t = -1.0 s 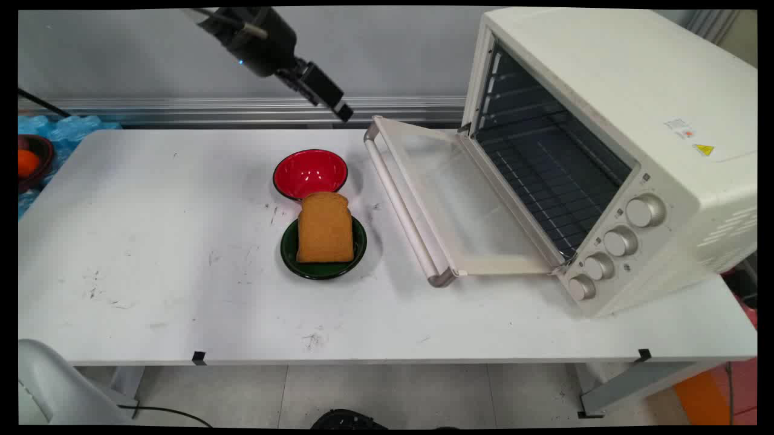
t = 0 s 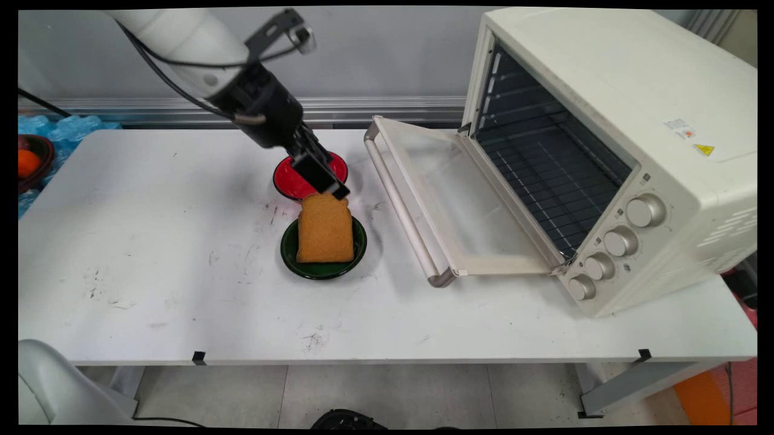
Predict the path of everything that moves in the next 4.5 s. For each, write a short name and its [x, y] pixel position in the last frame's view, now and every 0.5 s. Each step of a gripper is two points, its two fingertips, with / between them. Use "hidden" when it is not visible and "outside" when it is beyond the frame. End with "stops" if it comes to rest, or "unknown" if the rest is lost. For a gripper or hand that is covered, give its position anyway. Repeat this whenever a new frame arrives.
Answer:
toaster oven glass door: [456, 201] [456, 201] [456, 201] [456, 201] [456, 201] [458, 199] [462, 195] [472, 187] [487, 177] [498, 169]
robot gripper: [343, 196]/[331, 162] [360, 216]/[349, 180] [376, 234]/[366, 197] [389, 238]/[379, 201] [396, 234]/[386, 199] [400, 228]/[390, 195] [407, 220]/[397, 188] [420, 205]/[407, 175] [438, 182]/[423, 154] [451, 166]/[435, 138]

